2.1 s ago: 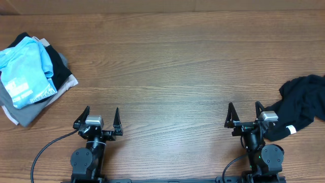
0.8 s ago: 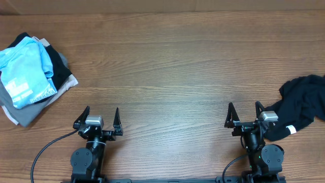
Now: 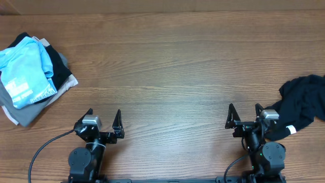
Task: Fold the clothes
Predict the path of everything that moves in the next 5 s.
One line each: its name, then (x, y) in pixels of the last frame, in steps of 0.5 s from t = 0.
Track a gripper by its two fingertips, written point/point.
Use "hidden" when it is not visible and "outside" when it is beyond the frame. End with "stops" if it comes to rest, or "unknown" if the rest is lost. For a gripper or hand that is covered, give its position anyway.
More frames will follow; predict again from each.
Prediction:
black t-shirt: (304, 103) (304, 103) (301, 104) (299, 105) (297, 104) (282, 103) (282, 103) (270, 98) (249, 90) (206, 82) (191, 80)
robot's left gripper: (92, 110)/(119, 110) (83, 110)/(113, 111) (87, 94)/(115, 94) (91, 93)/(118, 93) (91, 93)/(118, 92) (90, 87)/(118, 87) (90, 87)/(118, 87) (90, 87)/(118, 87) (90, 87)/(118, 87) (90, 87)/(118, 87) (94, 86)/(121, 82)
robot's right gripper: (230, 105)/(256, 105) (231, 93)/(256, 96) (255, 87)/(280, 100) (254, 102)/(273, 118) (261, 111)/(265, 113) (194, 63)/(196, 64) (222, 81)/(238, 85) (224, 94)/(236, 97) (217, 94)/(217, 94) (165, 60)/(176, 60) (236, 81)/(252, 89)

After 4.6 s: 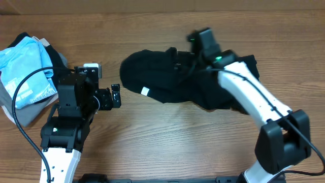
black t-shirt: (191, 80) (191, 80) (191, 80) (201, 75) (206, 71) (205, 72) (205, 72) (206, 76) (204, 77) (199, 76) (192, 80)
robot's left gripper: (90, 87)/(118, 86) (97, 87)/(123, 83) (108, 89)/(129, 85) (125, 90)/(146, 90) (129, 89)/(150, 90) (129, 90)/(149, 91) (129, 90)/(150, 90) (129, 89)/(150, 89) (129, 89)/(150, 89) (126, 87)/(148, 88) (125, 87)/(148, 88)
robot's right gripper: (177, 64)/(193, 66) (240, 84)/(257, 92) (249, 87)/(249, 87) (266, 37)/(272, 41) (244, 86)/(259, 92) (230, 91)/(245, 91) (239, 91)/(240, 91) (220, 70)/(220, 70) (235, 64)/(235, 64) (178, 61)/(178, 61) (208, 70)/(208, 70)

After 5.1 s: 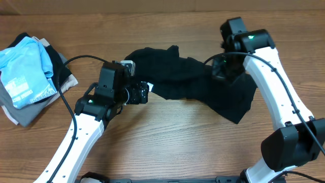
black t-shirt: (193, 81) (193, 81) (192, 82) (192, 82) (192, 82) (192, 82) (191, 82) (184, 87) (175, 90) (172, 89) (172, 89)
robot's left gripper: (126, 87)/(148, 88) (135, 88)/(155, 89) (169, 94)/(186, 98) (192, 96)/(208, 102) (201, 93)/(211, 96) (209, 96)/(209, 96) (160, 86)/(160, 86) (115, 104)/(115, 104) (100, 110)/(100, 110) stops
robot's right gripper: (219, 80)/(219, 80) (228, 80)/(238, 82) (234, 65)/(250, 70) (246, 65)/(261, 72) (246, 65)/(261, 72) (246, 66)/(261, 72) (247, 73)/(262, 79) (242, 100)/(247, 102) (237, 107)/(239, 108) (250, 81)/(254, 83) (228, 87)/(242, 95)

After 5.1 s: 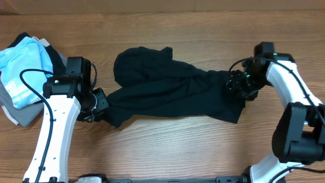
black t-shirt: (172, 89) (172, 89) (172, 89) (175, 82) (178, 66) (170, 76) (171, 79) (175, 79) (180, 79) (182, 82) (182, 82)
robot's left gripper: (100, 111)/(100, 111) (100, 111)/(100, 111) (100, 111)/(100, 111) (101, 101)/(101, 100) (86, 41)/(86, 41) (93, 69)/(93, 69) (90, 5)/(90, 5) (112, 61)/(112, 60) (124, 98)/(124, 98) stops
robot's right gripper: (223, 89)/(236, 96) (217, 90)/(227, 97) (220, 93)/(227, 97) (240, 83)/(240, 83) (268, 48)/(268, 48) (256, 73)/(256, 73) (258, 11)/(258, 11) (260, 63)/(260, 63) (251, 107)/(253, 108) (250, 109)/(262, 114) (244, 104)/(254, 109)

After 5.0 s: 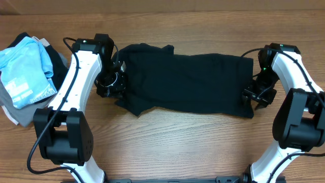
black t-shirt: (182, 82) (182, 82) (182, 82) (182, 82) (182, 79) (186, 59) (186, 61) (182, 70) (162, 34) (158, 23) (173, 50)
robot's left gripper: (125, 98)/(125, 98) (125, 97)/(125, 97) (125, 97)/(125, 97) (125, 97)/(125, 97) (124, 96)/(124, 96) (107, 44)/(107, 44) (79, 36)/(79, 36) (85, 27)/(85, 27) outside (69, 12)/(69, 12) (113, 78)/(113, 78)
robot's right gripper: (244, 104)/(254, 109) (240, 102)/(250, 108) (242, 103)/(251, 109) (245, 106)/(247, 107) (248, 107)/(248, 107) (290, 45)/(290, 45) outside (306, 15)/(306, 15) outside outside (257, 75)/(257, 75)

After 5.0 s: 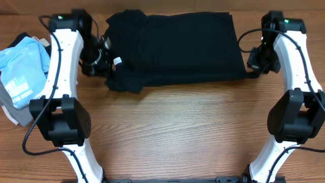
black t-shirt: (173, 50) (179, 68) (179, 76) (180, 71) (180, 67) (180, 66) (180, 66) (180, 66) (179, 65) stops
robot's left gripper: (113, 78)/(113, 78) (121, 118)/(121, 118) (119, 133)/(119, 132) (123, 109)/(124, 109) (116, 87)/(120, 86) (119, 97)/(127, 93) (124, 95)/(128, 93) (129, 96)/(129, 96) (122, 74)/(122, 74) (114, 75)/(115, 74) (120, 86)/(125, 81)
robot's right gripper: (257, 75)/(257, 75) (265, 104)/(265, 104) (263, 117)/(263, 117) (260, 104)/(260, 105) (257, 87)/(257, 87) (255, 86)/(255, 86) (255, 87)/(255, 87) (255, 87)/(255, 87) (255, 84)/(255, 84) (254, 71)/(254, 71) (255, 79)/(261, 83)

